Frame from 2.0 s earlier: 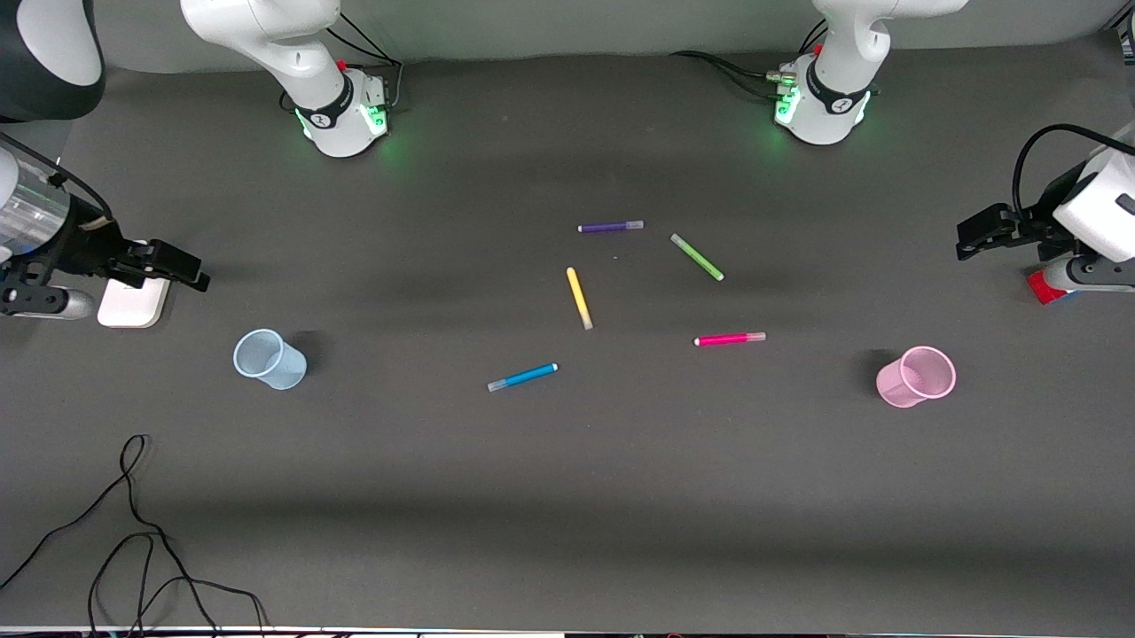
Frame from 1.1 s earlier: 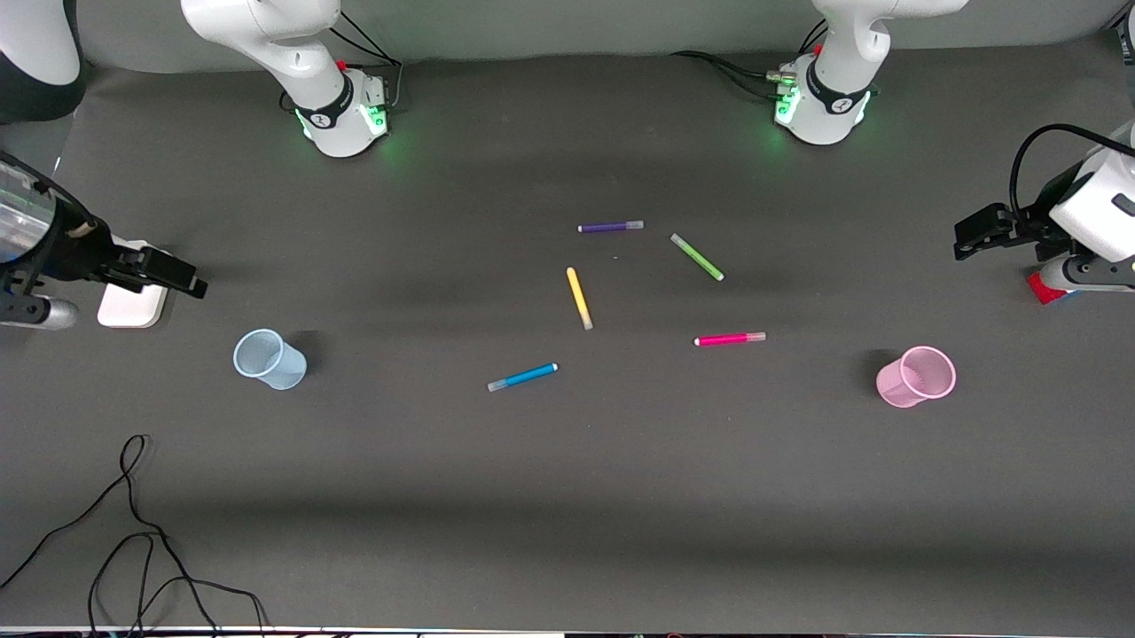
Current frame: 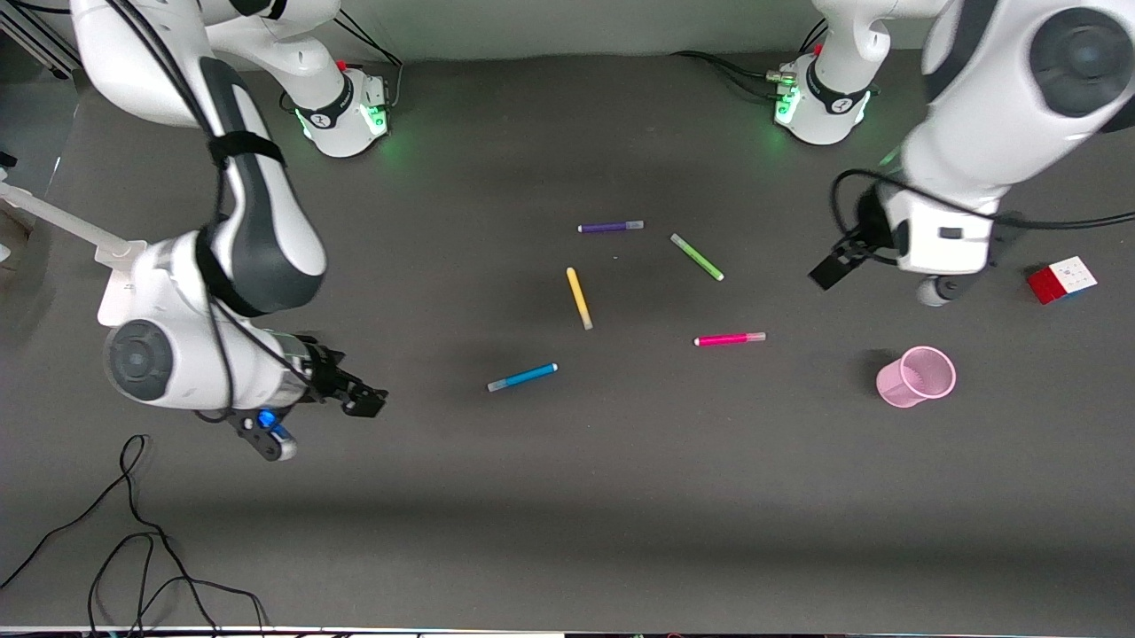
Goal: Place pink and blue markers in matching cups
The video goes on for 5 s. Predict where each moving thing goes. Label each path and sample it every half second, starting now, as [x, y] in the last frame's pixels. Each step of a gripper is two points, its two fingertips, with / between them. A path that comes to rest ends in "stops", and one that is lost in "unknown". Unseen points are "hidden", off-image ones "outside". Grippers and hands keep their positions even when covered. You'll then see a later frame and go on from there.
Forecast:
blue marker: [523, 378] [523, 378] [523, 378] [523, 378] [523, 379] [523, 381] [486, 377] [351, 339] [227, 330] hidden hidden
pink marker: [729, 339] [729, 339] [729, 339] [729, 339] [729, 339] [729, 339] [729, 339] [733, 350] [739, 365] [774, 376] [831, 356]
robot's left gripper: [818, 279]/[865, 237] [753, 320]/[764, 263] [764, 339]/[761, 284] [755, 360]/[747, 310] [750, 379]/[740, 333] [747, 379]/[737, 335] [740, 375]/[729, 333] [738, 371]/[730, 344] [738, 368]/[736, 360] [777, 386]/[774, 377] [838, 368]/[837, 357]
robot's right gripper: [342, 359]/[381, 395] [413, 362]/[448, 400] [467, 367]/[486, 412] [487, 367]/[500, 411] [496, 366]/[507, 402] [500, 381]/[503, 392] [460, 393]/[463, 402] [331, 347]/[337, 357] [146, 337]/[151, 347] [180, 349]/[180, 359] [197, 345]/[196, 355]

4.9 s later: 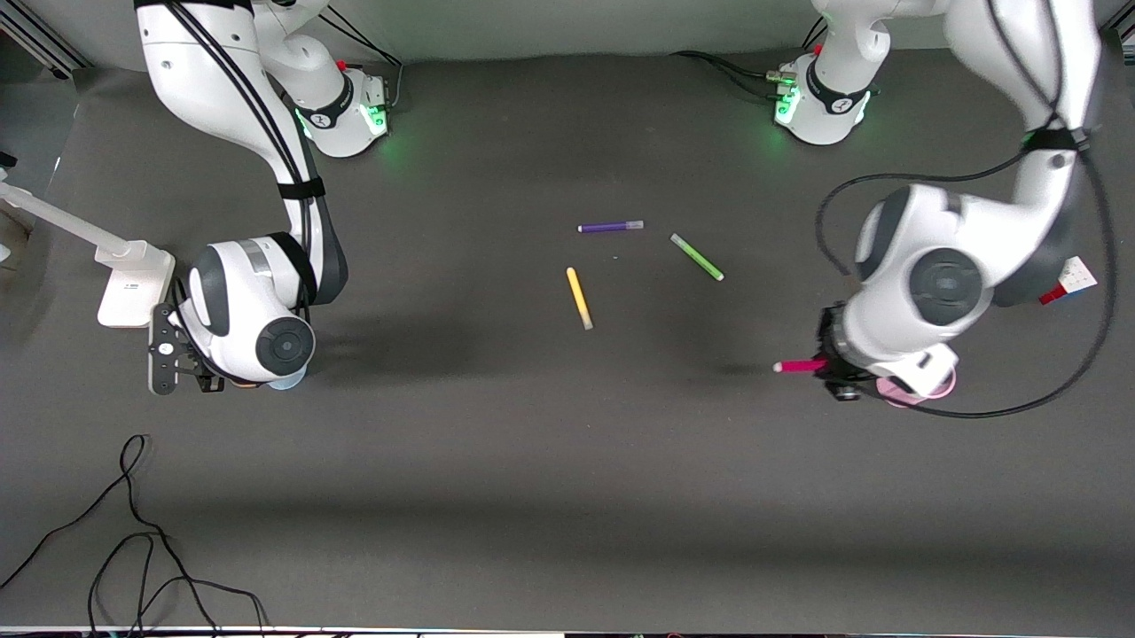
pink marker: [811, 365] [899, 326] [936, 306] [951, 303] [937, 324] [926, 335] [921, 358] [918, 369] stops
robot's left gripper: [818, 373]/[816, 362] [909, 339]/[914, 328] [957, 302]/[967, 296] [945, 310]/[956, 306] [930, 329]/[940, 327] [919, 339]/[929, 337] [912, 347]/[939, 342] [937, 360]/[993, 350] [1016, 327]/[1085, 319] [997, 278]/[1071, 273] [967, 263]/[1042, 263]
robot's right gripper: [193, 344]/[193, 354] [205, 350]/[204, 360] [204, 338]/[203, 382] [74, 277]/[89, 339] [66, 264]/[101, 316] [98, 275]/[147, 304] [125, 262]/[180, 275] [116, 241]/[173, 240] [123, 285]/[186, 281] [102, 281]/[165, 279] [110, 268]/[172, 265]

